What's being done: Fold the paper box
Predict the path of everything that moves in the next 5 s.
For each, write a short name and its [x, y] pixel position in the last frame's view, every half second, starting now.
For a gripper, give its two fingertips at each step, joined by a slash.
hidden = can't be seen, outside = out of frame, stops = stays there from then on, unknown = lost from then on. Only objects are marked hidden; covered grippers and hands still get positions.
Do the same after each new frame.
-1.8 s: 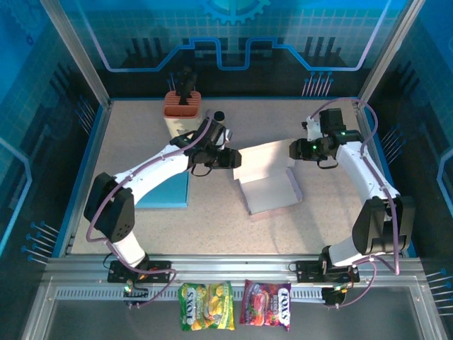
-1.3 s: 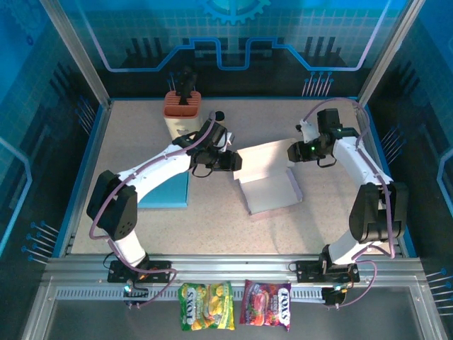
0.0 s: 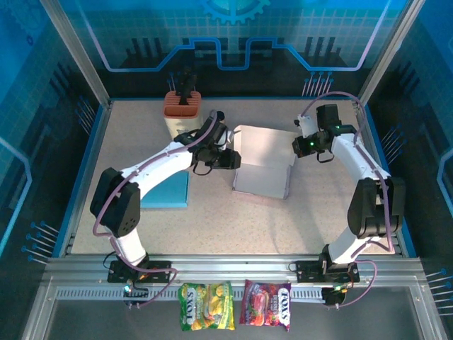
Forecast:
lilac paper box: [265, 162] [263, 158] [243, 171] [238, 179] [237, 180] [240, 179] [248, 169] [258, 152] [262, 147] [266, 151] [268, 154]
robot's left gripper: [227, 164]/[237, 164] [225, 141]/[235, 143] [212, 147]/[223, 149] [196, 152]/[204, 155] [205, 154]/[212, 157] [210, 155]/[212, 156] [221, 148]/[221, 149] [239, 122]/[240, 122] [243, 125]/[243, 125] [243, 131]/[243, 131] [247, 137]/[247, 137]
robot's right gripper: [294, 148]/[295, 148] [293, 148]/[294, 148] [275, 160]/[275, 160] [270, 165]/[270, 164] [269, 165]/[269, 164] [269, 164]/[269, 163] [276, 154]/[277, 154] [287, 139]/[288, 139] [288, 141]/[289, 141] [291, 142]/[291, 142] [291, 148]/[296, 148]

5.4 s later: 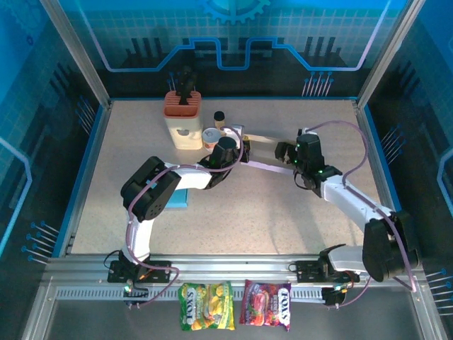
lilac paper box: [271, 154] [273, 160] [275, 161] [275, 164] [275, 170] [270, 183] [269, 184] [267, 186] [266, 188] [263, 186] [260, 184]
robot's left gripper: [248, 141]/[248, 141] [252, 144]/[252, 144] [252, 144]/[252, 144] [253, 147]/[253, 147] [254, 149]/[254, 149] [240, 173]/[247, 175] [234, 177]/[244, 177] [224, 142]/[237, 139] [235, 160]/[246, 158] [236, 174]/[246, 172] [230, 174]/[240, 174]
robot's right gripper: [281, 147]/[297, 151] [280, 161]/[301, 171] [301, 136]/[316, 152] [296, 144]/[308, 159] [293, 162]/[305, 176] [286, 177]/[296, 188] [287, 182]/[296, 190] [284, 185]/[299, 194] [282, 193]/[295, 199] [281, 190]/[290, 193] [279, 183]/[286, 185]

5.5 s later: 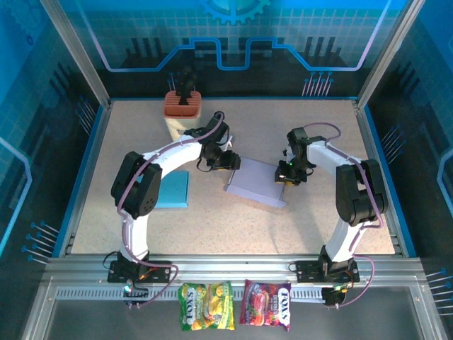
lilac paper box: [257, 182] [255, 183] [252, 185] [247, 193] [250, 191] [251, 189] [251, 186] [249, 178] [255, 175] [258, 181] [257, 184]
robot's left gripper: [227, 168]/[237, 168] [230, 174]/[237, 174] [229, 177]/[233, 177] [222, 186]/[226, 186] [225, 187]/[228, 186] [226, 186]/[227, 186] [224, 186]/[225, 185] [218, 179]/[226, 176] [226, 166]/[235, 170] [235, 177]/[241, 198] [239, 179]/[242, 197]
robot's right gripper: [278, 182]/[285, 184] [276, 182]/[282, 183] [275, 183]/[280, 184] [265, 190]/[276, 193] [267, 184]/[281, 191] [268, 182]/[281, 190] [260, 180]/[270, 188] [258, 174]/[261, 179] [267, 169]/[269, 177] [271, 176]/[273, 183] [271, 182]/[272, 190]

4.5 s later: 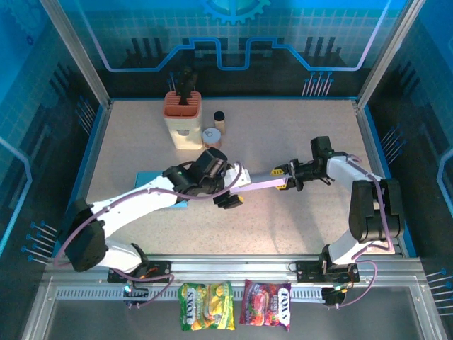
lilac paper box: [258, 181] [257, 184] [257, 187] [257, 188] [261, 185] [258, 185] [257, 187] [257, 192] stops
robot's left gripper: [235, 177]/[241, 198] [239, 179]/[242, 197] [244, 183]/[245, 199] [245, 187]/[246, 195] [246, 186]/[247, 192] [245, 187]/[246, 191] [246, 188]/[248, 194] [248, 190]/[250, 197] [246, 191]/[250, 201] [243, 188]/[249, 200] [233, 182]/[239, 190]
robot's right gripper: [271, 176]/[273, 184] [271, 183]/[272, 190] [270, 184]/[271, 192] [269, 182]/[271, 193] [276, 173]/[278, 192] [296, 157]/[299, 177] [283, 174]/[291, 189] [274, 179]/[282, 192] [274, 182]/[280, 193] stops

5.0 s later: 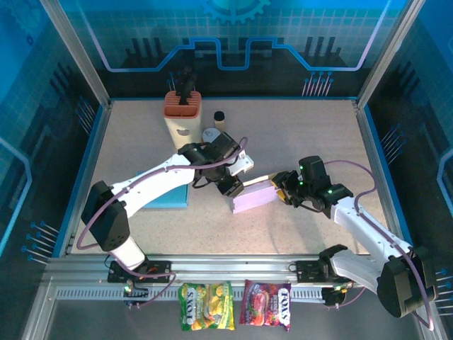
robot's left gripper: [233, 182]/[239, 191] [243, 186]/[249, 198] [246, 191]/[249, 199] [240, 195]/[243, 204] [234, 194]/[236, 204] [234, 194]/[237, 203] [235, 194]/[238, 203] [238, 193]/[241, 202] stops
robot's right gripper: [273, 183]/[278, 192] [273, 183]/[278, 192] [274, 183]/[280, 193] [289, 174]/[299, 179] [283, 175]/[293, 175] [280, 184]/[293, 183] [279, 186]/[292, 187] [279, 187]/[288, 188] [279, 188]/[283, 188] [277, 190]/[283, 190] [281, 175]/[290, 177]

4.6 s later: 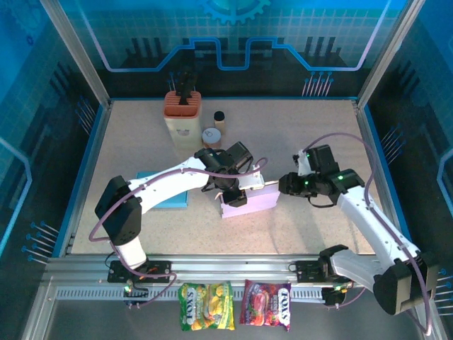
robot's right gripper: [280, 186]/[287, 187] [278, 176]/[287, 178] [276, 179]/[283, 180] [277, 179]/[285, 180] [277, 180]/[283, 181] [278, 183]/[283, 183] [277, 184]/[284, 184] [280, 182]/[288, 181] [277, 181]/[284, 180] [276, 183]/[283, 182] [279, 184]/[289, 182]

